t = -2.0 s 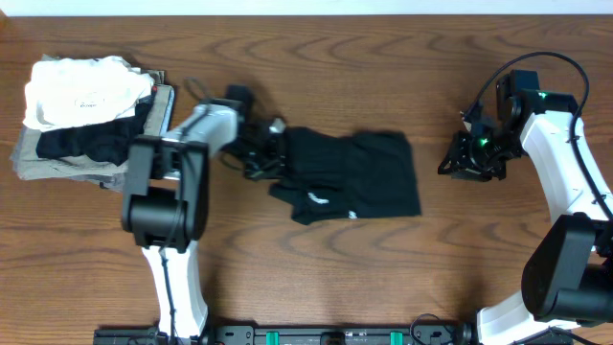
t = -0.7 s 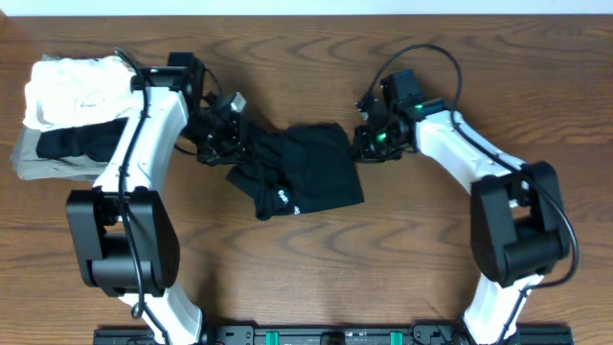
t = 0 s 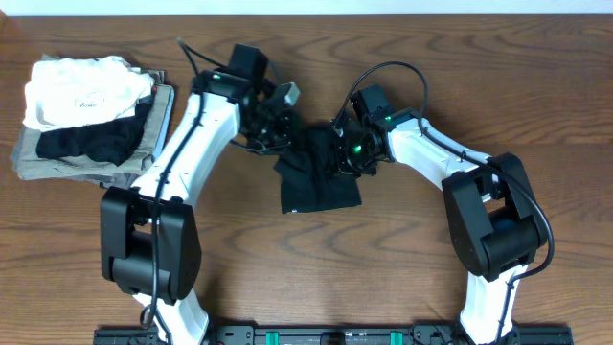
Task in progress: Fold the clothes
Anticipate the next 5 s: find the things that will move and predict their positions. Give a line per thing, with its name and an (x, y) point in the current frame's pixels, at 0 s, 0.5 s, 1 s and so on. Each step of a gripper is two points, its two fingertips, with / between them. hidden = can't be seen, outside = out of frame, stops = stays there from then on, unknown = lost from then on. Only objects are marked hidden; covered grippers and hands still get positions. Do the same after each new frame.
black garment with white logo: (318, 171) (318, 172) (318, 171) (318, 168) (317, 166) (317, 165) (317, 165) (318, 165) (324, 163) (330, 162) (336, 161)
robot's left gripper: (304, 147)/(307, 147) (315, 154)/(324, 154) (317, 147)/(326, 147) (334, 155)/(352, 157) (322, 146)/(345, 149) (228, 137)/(259, 131) stops
robot's right gripper: (325, 174)/(325, 174) (325, 175)/(325, 175) (355, 155)/(355, 155) (378, 143)/(378, 143) (386, 131)/(388, 132) (335, 142)/(353, 144) (332, 151)/(349, 151) (340, 149)/(353, 150) (338, 155)/(338, 155) (356, 142)/(356, 142) (370, 151)/(370, 151)

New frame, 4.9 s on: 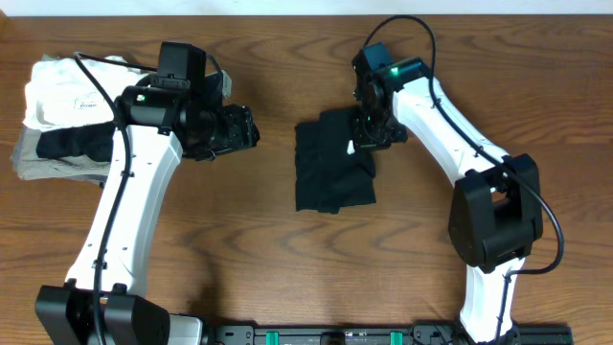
black garment with white logo: (334, 161) (343, 163) (345, 163) (344, 162) (344, 162) (347, 160) (351, 158) stops
robot's right gripper: (368, 147)/(368, 147) (375, 160)/(375, 160) (388, 161)/(400, 160) (350, 129)/(355, 129) (313, 182)/(317, 182) (340, 181)/(348, 183) (355, 146)/(361, 149) (338, 100)/(338, 100) (325, 127)/(325, 127) (352, 110)/(352, 110) (331, 116)/(331, 116)

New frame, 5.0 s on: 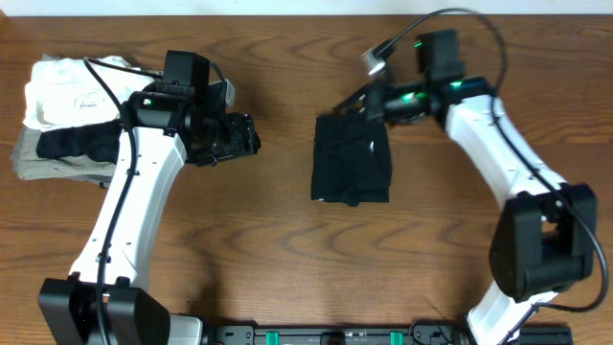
robot's left gripper: (228, 148)/(259, 142) (229, 148)/(260, 142) (229, 148)/(260, 142) (229, 146)/(260, 140) (229, 144)/(260, 138) (229, 144)/(260, 138) (229, 144)/(260, 138) (229, 144)/(260, 138) (229, 144)/(260, 138) (232, 143)/(262, 138) (265, 142)/(291, 140)
robot's right gripper: (331, 116)/(331, 116) (328, 167)/(328, 167) (365, 170)/(365, 170) (389, 133)/(389, 133) (325, 152)/(325, 152) (324, 171)/(324, 171) (338, 149)/(339, 150) (348, 110)/(349, 111) (339, 132)/(339, 133) (364, 80)/(372, 87) (433, 125)/(473, 147)

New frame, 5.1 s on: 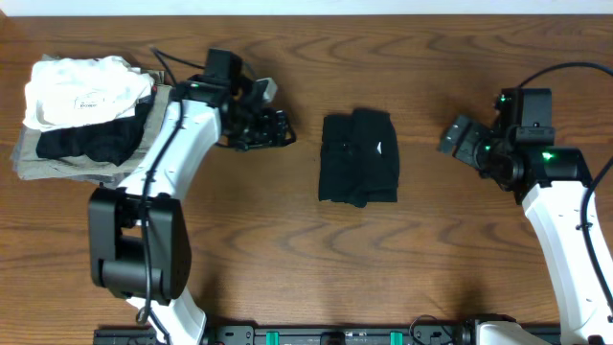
black garment with white logo: (359, 158) (359, 158) (359, 158) (361, 158) (362, 158) (364, 158) (368, 155) (354, 140) (310, 98) (257, 69) (203, 46)
robot's left gripper: (271, 139)/(297, 137) (295, 145)/(319, 143) (310, 154)/(330, 151) (317, 157)/(340, 151) (328, 162)/(351, 157) (338, 160)/(355, 157) (350, 159)/(354, 159) (333, 140)/(336, 140) (284, 101)/(287, 101) (238, 71)/(240, 70) (180, 43)/(183, 43)
robot's right gripper: (446, 133)/(488, 157) (458, 140)/(502, 165) (458, 142)/(503, 166) stops

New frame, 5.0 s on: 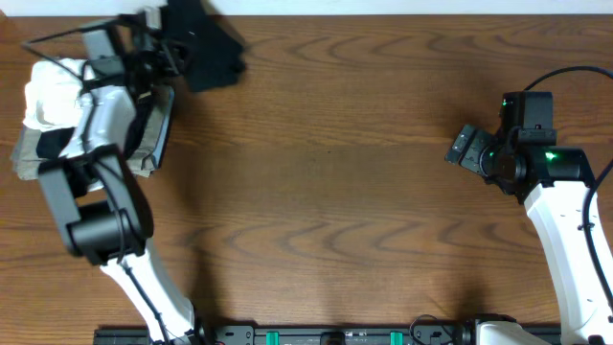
black garment with white logo: (203, 46) (133, 43) (96, 54) (91, 73) (89, 82) (87, 86) (87, 86) (87, 88) (87, 91) (89, 91) (93, 92)
robot's left gripper: (180, 43)/(183, 43) (111, 40)/(114, 39) (78, 57)/(80, 55) (79, 85)/(83, 79) (91, 125)/(102, 97) (83, 139)/(93, 109) (26, 71)/(27, 69) (45, 78)/(46, 77) (34, 79)/(35, 78) (47, 69)/(48, 68) (104, 84)/(108, 82)
robot's right gripper: (455, 145)/(498, 167) (452, 145)/(493, 167) (450, 145)/(491, 167) (448, 145)/(489, 167) stops

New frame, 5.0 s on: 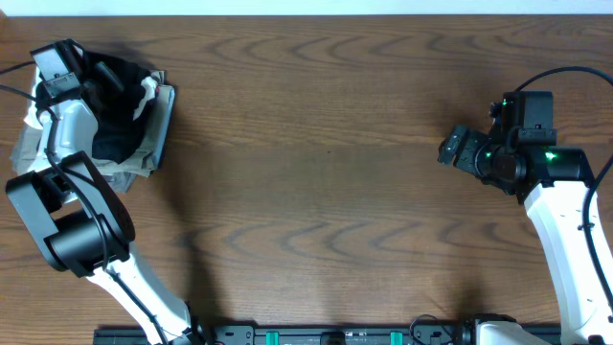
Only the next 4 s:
robot's left gripper: (104, 84)/(108, 82) (53, 43)/(62, 39) (53, 70)/(57, 68) (55, 91)/(75, 79) outside/(25, 21) (37, 87)/(98, 70) (120, 174)/(196, 193) (148, 167)/(215, 189) (109, 228)/(184, 233)
robot's right gripper: (443, 145)/(485, 165) (443, 145)/(485, 165) (443, 145)/(485, 165) (442, 144)/(485, 165) (448, 128)/(494, 148) (465, 135)/(511, 148) (488, 154)/(539, 164) (489, 158)/(539, 168) (509, 184)/(561, 196)

